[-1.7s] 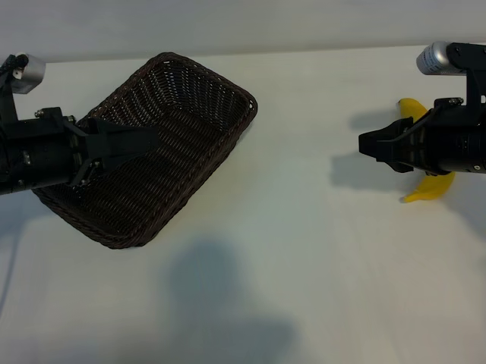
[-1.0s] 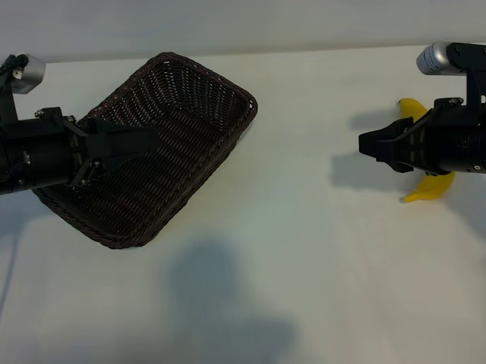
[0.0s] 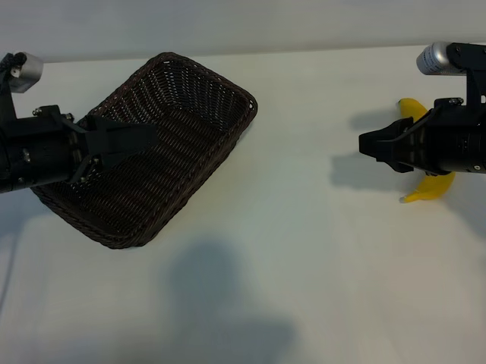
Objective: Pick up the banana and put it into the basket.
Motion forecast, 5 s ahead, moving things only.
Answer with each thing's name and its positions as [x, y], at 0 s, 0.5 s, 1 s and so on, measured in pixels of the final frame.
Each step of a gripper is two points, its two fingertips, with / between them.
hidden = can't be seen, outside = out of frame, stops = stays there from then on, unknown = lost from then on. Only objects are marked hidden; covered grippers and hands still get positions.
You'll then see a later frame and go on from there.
dark brown wicker basket: [144, 150] [144, 150] [144, 150] [144, 150] [144, 150] [144, 150] [144, 150] [144, 150] [145, 148] [148, 146] [151, 141]
robot's left gripper: [136, 139]/[154, 135] [135, 138]/[153, 134] [125, 143]/[144, 139] [65, 191]/[92, 180] [49, 207]/[79, 193] [59, 213]/[87, 198] [61, 218]/[89, 202] [57, 232]/[86, 214] [42, 233]/[71, 214] [52, 232]/[80, 212] [69, 224]/[94, 203]

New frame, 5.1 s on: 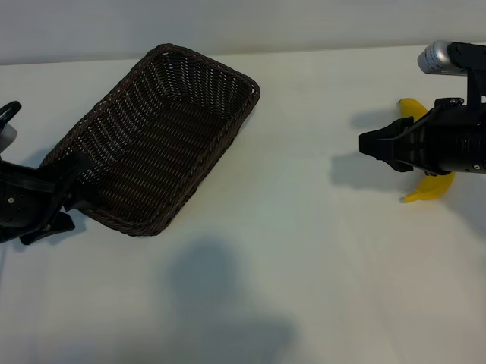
dark brown wicker basket: [152, 140] [152, 139] [151, 140] [150, 142] [150, 143] [166, 144] [182, 142] [212, 143] [243, 158] [246, 161] [246, 162]
robot's left gripper: [71, 221]/[97, 201] [74, 210]/[98, 189] [74, 212]/[99, 192] [76, 217]/[100, 197] [78, 214]/[96, 199] [82, 205]/[89, 199] [89, 162]/[97, 158] [109, 155]/[117, 153] [158, 163]/[166, 161] [158, 166]/[166, 164] [147, 172]/[178, 163]
robot's right gripper: [366, 144]/[388, 141] [366, 144]/[388, 141] [366, 144]/[388, 141] [366, 144]/[388, 141] [366, 144]/[388, 141] [366, 144]/[388, 141] [366, 144]/[388, 141] [368, 131]/[391, 129] [368, 127]/[391, 126] stops

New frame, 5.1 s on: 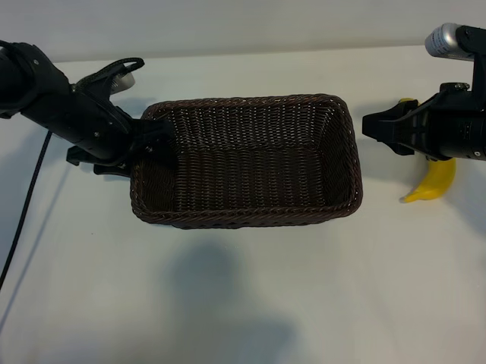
robot's left gripper: [145, 171]/[176, 164] [124, 164]/[156, 159] [90, 159]/[125, 159] outside/[29, 165] outside/[41, 194] outside/[28, 259] outside outside outside outside outside

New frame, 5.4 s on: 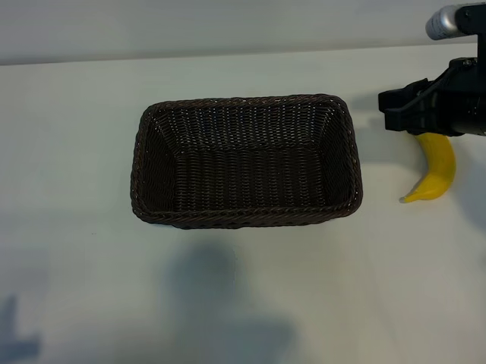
yellow banana: [432, 151] [432, 151] [432, 151] [432, 151] [432, 151] [434, 152] [436, 154] [445, 132] [449, 96] [403, 78] [323, 76]
robot's right gripper: [384, 103]/[409, 96] [393, 105]/[424, 95] [421, 107]/[456, 98] [428, 113]/[464, 105] [426, 137]/[460, 128] [423, 156]/[456, 147] [430, 160]/[454, 153] [439, 149]/[464, 142] [458, 94]/outside [404, 77]/[432, 65] [304, 88]/[327, 69]

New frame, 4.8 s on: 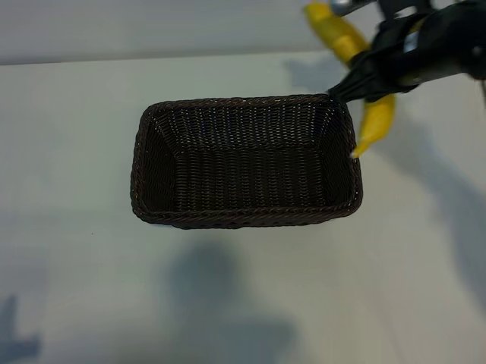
yellow banana: [359, 74] [284, 79] [272, 99] [234, 114] [244, 131] [250, 145] [252, 162] [253, 160] [257, 141] stops
robot's right gripper: [354, 80]/[380, 65] [282, 87]/[305, 65] [273, 107]/[290, 82] [238, 122]/[247, 94] [251, 137]/[256, 110] [254, 150]/[258, 125] [257, 169]/[261, 145] [257, 171]/[261, 143] [259, 153]/[265, 121] [278, 119]/[289, 86] [379, 76]/[403, 51]

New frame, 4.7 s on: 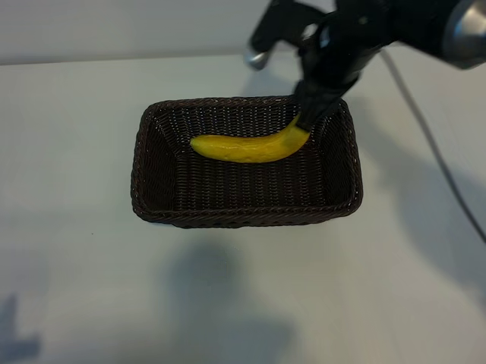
robot's right gripper: [306, 106]/[322, 76] [425, 64]/[456, 46] outside outside outside outside outside outside outside outside outside

